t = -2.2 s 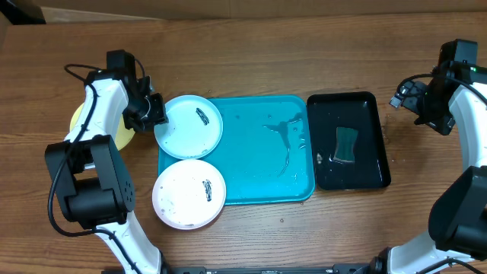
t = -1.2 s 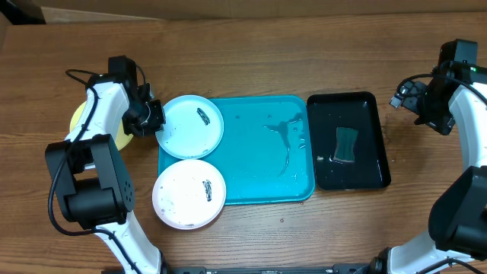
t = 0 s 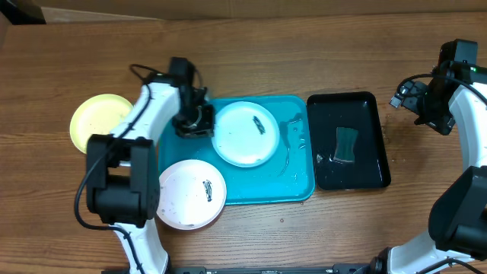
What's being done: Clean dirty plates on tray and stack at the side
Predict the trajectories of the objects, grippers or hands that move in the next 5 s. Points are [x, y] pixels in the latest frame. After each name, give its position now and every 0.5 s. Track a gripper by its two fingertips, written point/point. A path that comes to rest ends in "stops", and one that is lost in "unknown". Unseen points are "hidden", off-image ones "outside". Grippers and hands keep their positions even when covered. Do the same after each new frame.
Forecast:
light blue plate: [245, 134] [260, 141] [259, 140] [257, 139] [256, 139] [256, 139] [256, 139] [256, 139] [255, 139] [257, 140] [259, 142]
robot's left gripper: [212, 134]/[212, 134] [226, 141]/[226, 141] [227, 141]/[227, 141] [224, 140]/[224, 140] [223, 139]/[223, 139] [222, 140]/[223, 140] [221, 141]/[224, 140] [220, 140]/[224, 140] [222, 141]/[223, 141] [227, 142]/[227, 142] [228, 144]/[228, 144]
robot's right gripper: [395, 106]/[430, 124] [395, 106]/[430, 124] [395, 106]/[430, 124] [362, 117]/[389, 134] [333, 138]/[364, 141] [334, 144]/[359, 146] [340, 146]/[352, 148] [344, 148]/[348, 149] [350, 144]/[351, 144] [347, 150]/[347, 150] [347, 156]/[348, 156]

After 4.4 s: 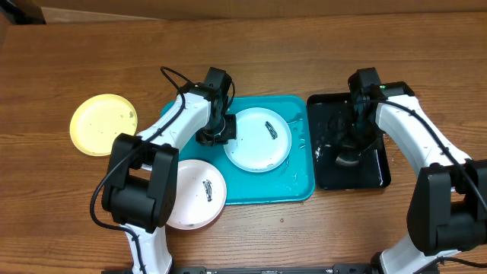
green sponge: [349, 148] [349, 149] [349, 150] [344, 153] [347, 130] [307, 129] [266, 127] [271, 128] [275, 130] [280, 131] [281, 136]
robot's right gripper: [348, 150]/[348, 150] [348, 157]/[348, 157] [347, 158]/[348, 158] [342, 154]/[342, 154] [346, 131]/[346, 131] [299, 106]/[299, 106] [265, 125]/[265, 125] [281, 127]/[281, 127] [281, 128]/[282, 128] [280, 131]/[285, 130] [282, 132]/[282, 132]

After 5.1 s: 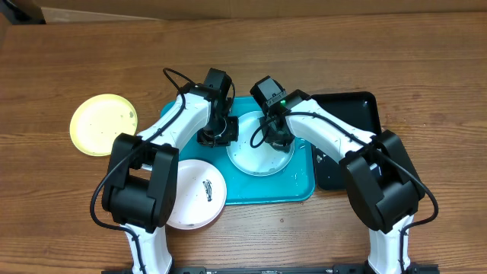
light blue plate: [260, 143] [260, 143] [260, 143] [260, 143] [260, 143] [260, 143] [263, 144] [272, 124] [282, 99] [322, 107] [343, 112]
green sponge: [281, 137] [270, 140] [270, 139] [314, 128] [340, 137] [342, 142] [341, 142] [341, 142] [341, 142] [341, 142] hidden
robot's left gripper: [228, 144]/[228, 144] [228, 144]/[228, 144] [228, 144]/[228, 144] [228, 144]/[228, 144] [228, 144]/[228, 144] [225, 144]/[231, 144] [228, 143]/[233, 143] [225, 142]/[225, 142] [230, 94]/[230, 94] [297, 100]/[297, 100] [321, 103]/[321, 104]
robot's right gripper: [282, 133]/[282, 133] [277, 134]/[277, 134] [256, 155]/[256, 155] [309, 128]/[309, 128] [341, 139]/[342, 139] [339, 126]/[366, 128] [401, 109]/[438, 124] [410, 104]/[447, 121] stops

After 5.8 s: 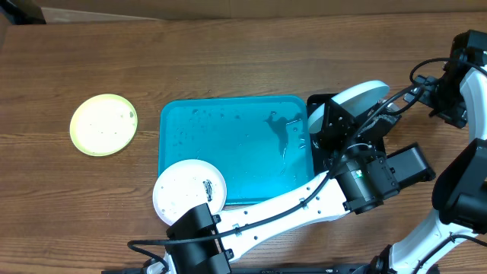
light blue plate: [348, 107] [349, 129] [320, 116] [252, 97] [157, 104] [112, 119] [99, 125] stops
robot's left gripper: [328, 102]/[328, 102] [331, 120]/[331, 120] [303, 114]/[303, 114] [210, 93]/[210, 93] [123, 117]/[123, 117] [85, 150]/[85, 150] [80, 153]/[84, 145] [97, 155]/[113, 127] [148, 146]/[148, 146] [170, 161]/[170, 161] [160, 190]/[160, 189]

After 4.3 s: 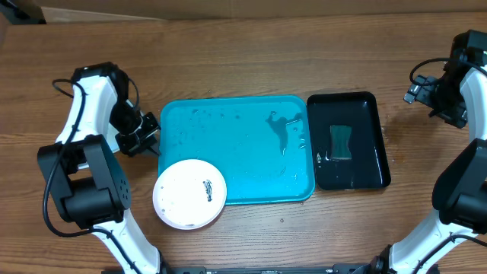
pale pink plate: [189, 194] [189, 194] [189, 194] [189, 194] [193, 191] [206, 171] [228, 154] [240, 151] stops
robot's left gripper: [162, 155]/[162, 155] [167, 173]/[167, 173] [147, 205]/[163, 194] [142, 211]/[166, 194] [158, 212]/[167, 206] [179, 193]/[179, 193] [202, 171]/[203, 170] [204, 171]/[217, 163] [184, 141]/[203, 135] [200, 150]/[211, 147] [204, 158]/[212, 156]

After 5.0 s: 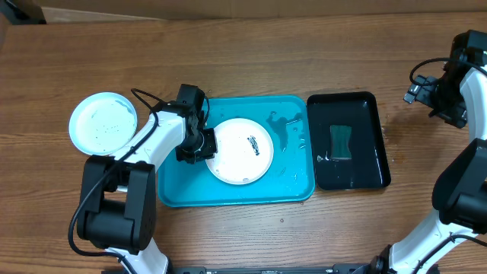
green sponge: [341, 142] [341, 142] [341, 142] [341, 142] [341, 142] [344, 139] [344, 142] [347, 132] [350, 132] [335, 115] [258, 131]
robot's right gripper: [410, 104]/[447, 121] [410, 100]/[447, 117] [375, 116]/[396, 129] [332, 140]/[355, 141] [333, 146]/[350, 146] [342, 141]/[342, 141] [342, 143]/[342, 143] [347, 131]/[347, 131] [347, 138]/[347, 138] [328, 116]/[328, 116] [260, 131]/[260, 131]

